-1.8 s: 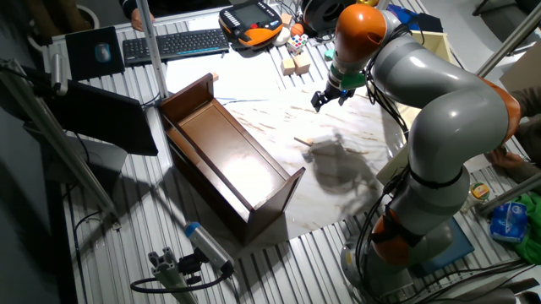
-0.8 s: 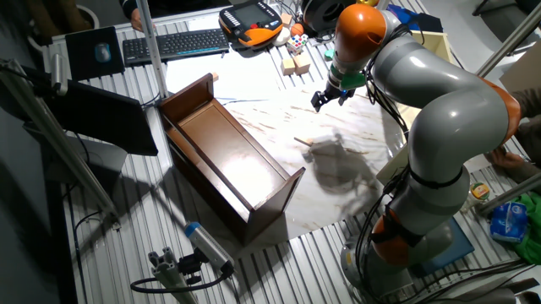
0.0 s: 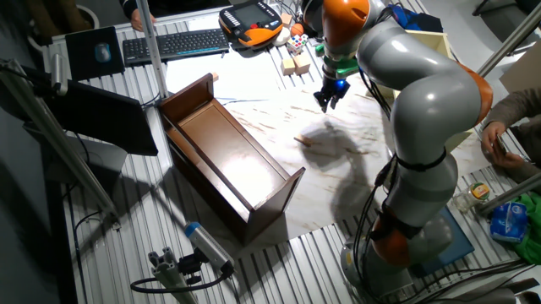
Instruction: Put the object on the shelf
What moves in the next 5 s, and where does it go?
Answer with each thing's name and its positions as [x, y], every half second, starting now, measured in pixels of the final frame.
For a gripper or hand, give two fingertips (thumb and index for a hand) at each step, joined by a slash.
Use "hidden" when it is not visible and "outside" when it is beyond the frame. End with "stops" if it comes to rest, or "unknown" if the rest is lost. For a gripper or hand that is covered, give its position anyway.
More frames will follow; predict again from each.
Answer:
gripper: [323, 111]/[331, 108] [327, 110]/[327, 110] [327, 110]/[327, 110] [326, 110]/[326, 110] [326, 110]/[326, 110] [325, 110]/[325, 110] [311, 118]/[317, 114] [303, 126]/[312, 120] [302, 129]/[311, 123] [302, 129]/[310, 124] [299, 133]/[307, 128]

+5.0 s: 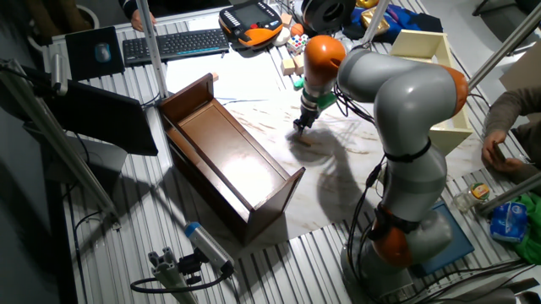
small wooden block: [303, 139] [303, 139] [303, 139] [303, 139] [303, 139] [302, 139] [310, 132] [322, 124] [328, 121] stops
gripper: [299, 133]/[307, 127] [296, 138]/[306, 131] [295, 140]/[306, 132] [295, 141]/[306, 133] [297, 141]/[305, 135] [300, 140]/[304, 137] [306, 134]/[310, 130] [319, 123]/[324, 120] [324, 121]/[329, 118] stops

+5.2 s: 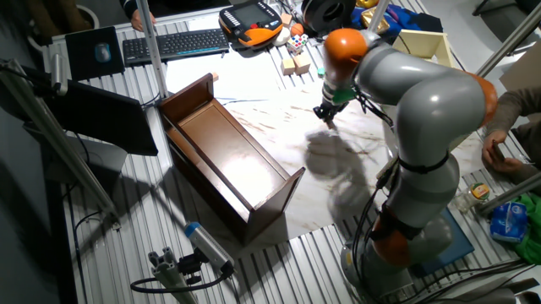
small wooden block: [326, 121] [338, 114] [353, 104] [365, 95] [357, 99] [353, 100] [362, 97] [381, 88] [395, 84] [404, 88] [406, 90]
gripper: [323, 120]/[329, 118] [332, 115]/[338, 112] [347, 105]/[353, 102] [363, 95]/[368, 92] [349, 99]/[355, 97] [347, 100]/[353, 98] [355, 98]/[361, 96] [373, 90]/[379, 88] [390, 85]/[395, 81] [399, 87]/[404, 84] [401, 89]/[406, 85]

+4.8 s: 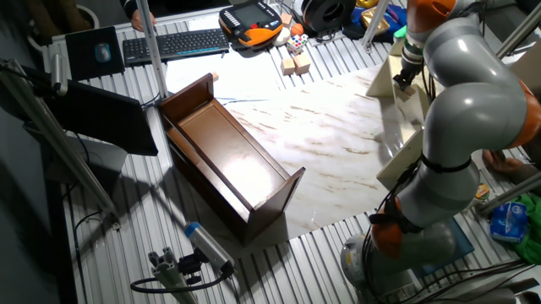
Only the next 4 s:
human hand on the left: [156, 22]/[147, 30] [156, 22]/[147, 30] [156, 22]/[147, 30] [157, 21]/[149, 29] [160, 17]/[153, 25] [163, 13]/[157, 21] [187, 20]/[184, 30] [203, 27]/[201, 38] [192, 35]/[186, 45]
gripper: [400, 88]/[406, 85] [401, 89]/[407, 85] [401, 89]/[407, 85] [393, 82]/[398, 80] [382, 85]/[382, 85] [368, 94]/[368, 94] [360, 99]/[360, 99] [359, 103]/[359, 103] [357, 106]/[357, 106]

